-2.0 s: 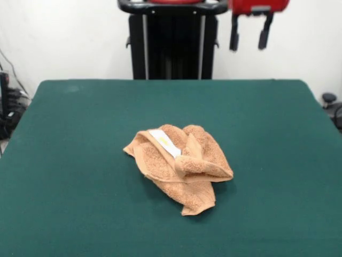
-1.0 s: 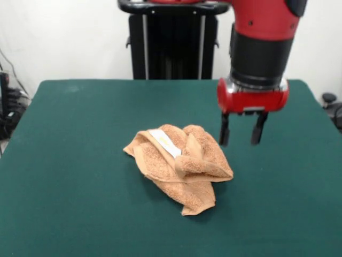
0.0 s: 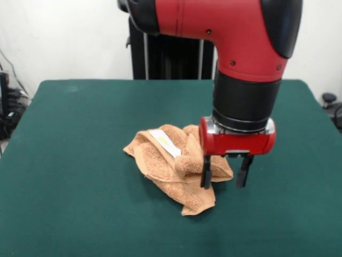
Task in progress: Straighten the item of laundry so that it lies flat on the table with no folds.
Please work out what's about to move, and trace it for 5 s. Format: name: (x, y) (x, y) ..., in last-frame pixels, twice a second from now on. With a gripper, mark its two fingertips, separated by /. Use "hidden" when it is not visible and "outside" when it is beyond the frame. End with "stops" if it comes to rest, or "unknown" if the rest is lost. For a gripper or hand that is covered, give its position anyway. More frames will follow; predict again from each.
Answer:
red two-finger gripper: (205, 187)/(240, 187) (196, 194)/(230, 193) (194, 197)/(226, 196) (200, 191)/(231, 190) (227, 165)/(259, 164) (237, 155)/(269, 154) (227, 157)/(259, 157) (211, 161)/(243, 161) (206, 167)/(239, 167) (205, 174)/(236, 174) (205, 176)/(234, 177)

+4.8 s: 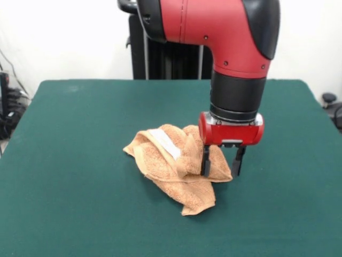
red two-finger gripper: (205, 176)/(235, 176) (204, 178)/(233, 178) (204, 180)/(231, 180) (205, 182)/(233, 182) (206, 182)/(233, 182) (211, 183)/(229, 183) (217, 183)/(225, 183) (222, 180)/(229, 180) (251, 164)/(258, 164) (276, 155)/(284, 155) (269, 155)/(287, 154)

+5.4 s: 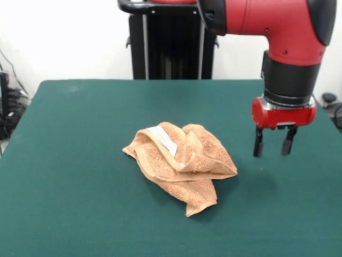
red two-finger gripper: (258, 156)/(285, 155) (243, 153)/(271, 153) (223, 149)/(250, 149) (214, 145)/(240, 145) (212, 144)/(238, 144) (212, 143)/(239, 143) (211, 145)/(237, 145) (209, 150)/(234, 149) (211, 153)/(226, 153) (214, 155)/(220, 155) (218, 155)/(224, 155)

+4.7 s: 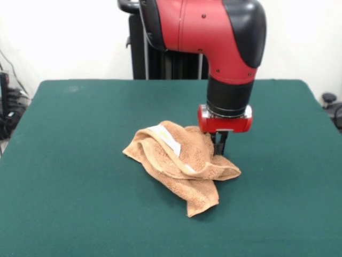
red two-finger gripper: (214, 155)/(220, 155) (222, 154)/(228, 154) (258, 150)/(265, 150) (262, 150)/(272, 149) (254, 150)/(280, 149) (248, 151)/(275, 150) (240, 153)/(267, 153) (237, 151)/(267, 151) (221, 150)/(254, 150) (191, 150)/(225, 152) (170, 151)/(204, 153)

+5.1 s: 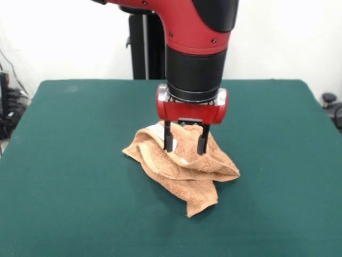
red two-finger gripper: (168, 151)/(201, 154) (169, 152)/(203, 155) (167, 159)/(200, 162) (168, 168)/(200, 171) (172, 173)/(198, 175) (180, 173)/(194, 175) (182, 176)/(190, 176) (170, 174)/(201, 177) (164, 173)/(196, 176) (138, 161)/(171, 165) (120, 155)/(153, 160)

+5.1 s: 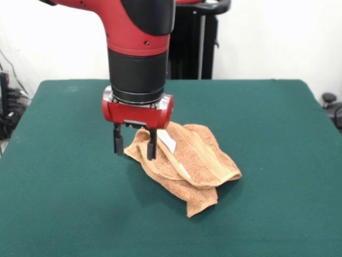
red two-finger gripper: (119, 155)/(151, 159) (124, 153)/(155, 156) (126, 149)/(157, 153) (130, 156)/(161, 159) (135, 163)/(166, 166) (141, 167)/(170, 170) (140, 165)/(171, 168) (140, 164)/(171, 167) (141, 163)/(173, 167) (146, 164)/(170, 167) (154, 165)/(162, 165)

